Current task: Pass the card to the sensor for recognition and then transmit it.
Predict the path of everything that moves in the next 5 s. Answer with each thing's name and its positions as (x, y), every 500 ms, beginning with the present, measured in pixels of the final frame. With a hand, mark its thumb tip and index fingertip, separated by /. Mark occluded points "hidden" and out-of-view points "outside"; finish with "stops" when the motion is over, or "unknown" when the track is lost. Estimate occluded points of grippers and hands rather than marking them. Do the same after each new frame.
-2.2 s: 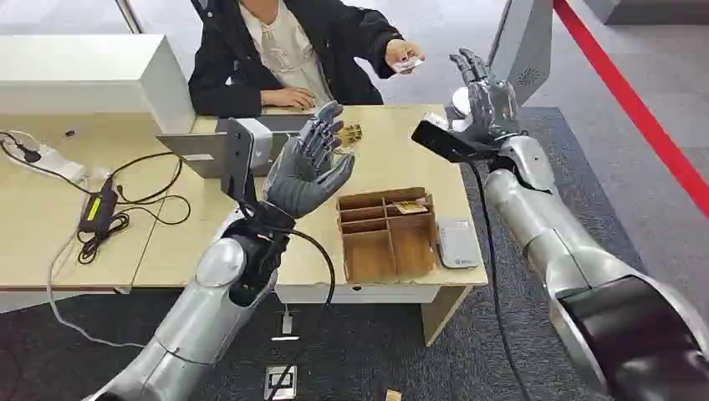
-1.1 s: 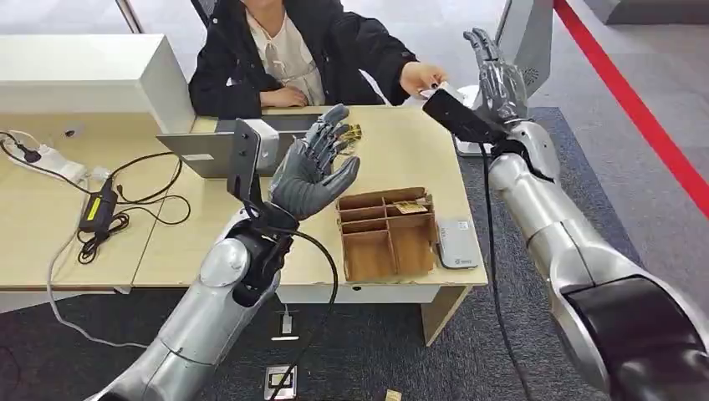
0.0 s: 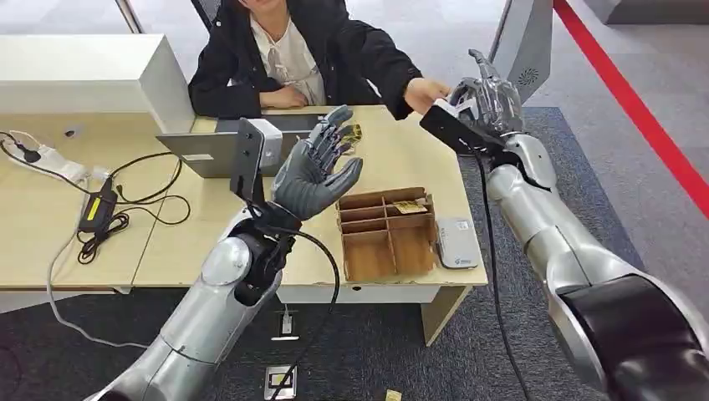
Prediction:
white ID card: (458, 106) (471, 109) (471, 149) (472, 189) (467, 220) (454, 235) (454, 238) (472, 232) (465, 238) (448, 244) (451, 243)
left robot hand: (360, 161)/(350, 109) (353, 162)/(340, 112) (350, 164)/(337, 114) (346, 167)/(333, 115) (345, 167)/(333, 116) (349, 165)/(337, 114) stops
right robot hand: (454, 109)/(454, 97) (468, 114)/(465, 106) (468, 154)/(466, 145) (468, 193)/(466, 184) (464, 223)/(461, 213) (451, 237)/(446, 228) (450, 239)/(445, 230) (468, 236)/(465, 227) (462, 241)/(458, 233) (446, 248)/(441, 239) (449, 246)/(444, 237)
human hand on the right: (441, 102)/(455, 96) (405, 58)/(423, 43) (385, 86)/(399, 80) (364, 115)/(375, 117) (351, 132)/(361, 140) stops

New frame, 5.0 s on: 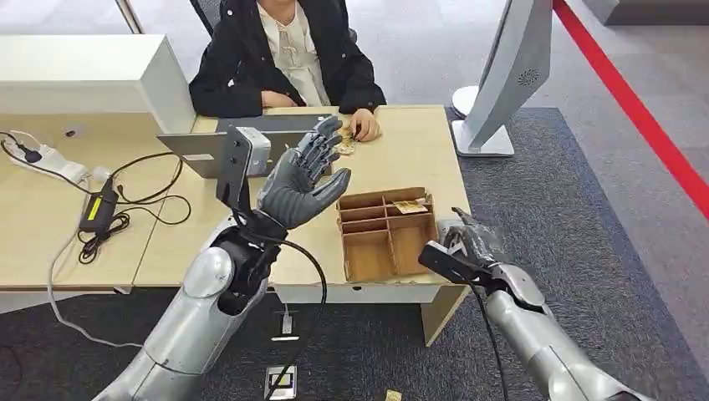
white ID card: (451, 243) (474, 196) (466, 146) (446, 122) (434, 118) (431, 120) (419, 117) (387, 105) (356, 106) (345, 133) (349, 138)
left robot hand: (348, 171)/(338, 119) (347, 166)/(337, 112) (354, 161)/(345, 106) (366, 158)/(358, 102) (377, 154)/(370, 98) (385, 149)/(377, 95) (387, 148)/(378, 95) (381, 145)/(369, 94) (356, 147)/(342, 99) (322, 142)/(300, 97) (293, 142)/(272, 97)
right robot hand: (449, 246)/(444, 237) (469, 201)/(464, 192) (463, 151)/(458, 142) (447, 126)/(442, 116) (440, 122)/(435, 112) (441, 124)/(437, 115) (439, 129)/(436, 107) (433, 140)/(433, 84) (432, 136)/(440, 73) (422, 161)/(443, 96) (412, 189)/(427, 123)
human hand on the right: (352, 132)/(360, 140) (352, 132)/(360, 140) (354, 131)/(361, 139) (364, 114)/(380, 117) (386, 99)/(409, 102) (406, 104)/(428, 115) (404, 104)/(422, 112) (389, 94)/(400, 94) (358, 100)/(365, 105) (337, 125)/(346, 136) (343, 128)/(353, 139)

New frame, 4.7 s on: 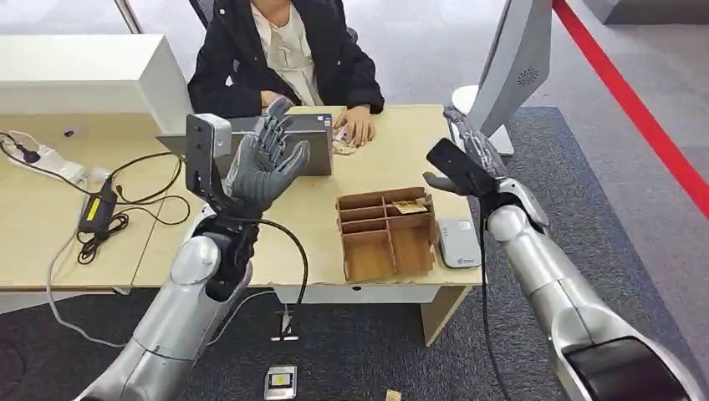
white ID card: (345, 135) (352, 140) (349, 141) (349, 140) (351, 142) (351, 139) (358, 129) (364, 121) (363, 117) (363, 120) (362, 123)
left robot hand: (306, 143)/(286, 99) (285, 141)/(263, 96) (279, 143)/(259, 95) (281, 141)/(261, 94) (282, 140)/(262, 92) (283, 139)/(264, 90) (286, 137)/(265, 88) (289, 136)/(267, 87) (295, 137)/(274, 90) (299, 138)/(278, 91) (302, 138)/(282, 92)
right robot hand: (424, 175)/(445, 112) (403, 198)/(414, 131) (401, 213)/(403, 143) (390, 221)/(392, 155) (383, 235)/(380, 173) (389, 240)/(384, 179) (404, 229)/(405, 169) (415, 222)/(417, 165) stops
human hand on the right: (336, 126)/(349, 138) (348, 130)/(356, 140) (345, 131)/(353, 141) (343, 131)/(355, 140) (345, 133)/(356, 138) (343, 134)/(356, 139) (349, 123)/(364, 129) (351, 117)/(370, 122) (352, 113)/(367, 104) stops

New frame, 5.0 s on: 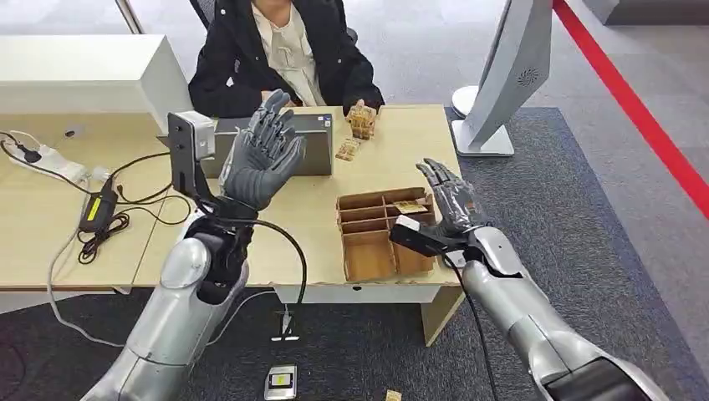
white ID card: (362, 123) (361, 127) (358, 131) (354, 136) (351, 140) (353, 139) stops
gold patterned card: (410, 206) (411, 205) (410, 203) (412, 201) (413, 199) hidden (431, 105) (421, 82) (424, 93) (417, 105) (367, 112)
left robot hand: (302, 138)/(282, 92) (305, 139)/(286, 93) (307, 140)/(289, 95) (307, 139)/(288, 93) (308, 138)/(290, 91) (315, 135)/(299, 88) (329, 133)/(311, 85) (342, 135)/(324, 86) (353, 139)/(336, 92) (360, 143)/(344, 95) (358, 142)/(341, 96)
right robot hand: (414, 222)/(417, 165) (413, 217)/(413, 177) (418, 208)/(419, 194) (417, 208)/(415, 193) (426, 178)/(420, 170) (441, 124)/(431, 124) (440, 94)/(430, 95) (428, 69)/(420, 69) (433, 83)/(426, 82) (432, 105)/(431, 81) (411, 111)/(432, 37)
human hand on the right: (351, 115)/(363, 105) (350, 117)/(364, 112) (347, 122)/(362, 120) (342, 131)/(357, 134) (340, 136)/(354, 142) (348, 126)/(365, 133) (364, 103)/(390, 113) (390, 88)/(418, 79) (399, 88)/(423, 91) (403, 94)/(418, 102) (368, 86)/(374, 105)

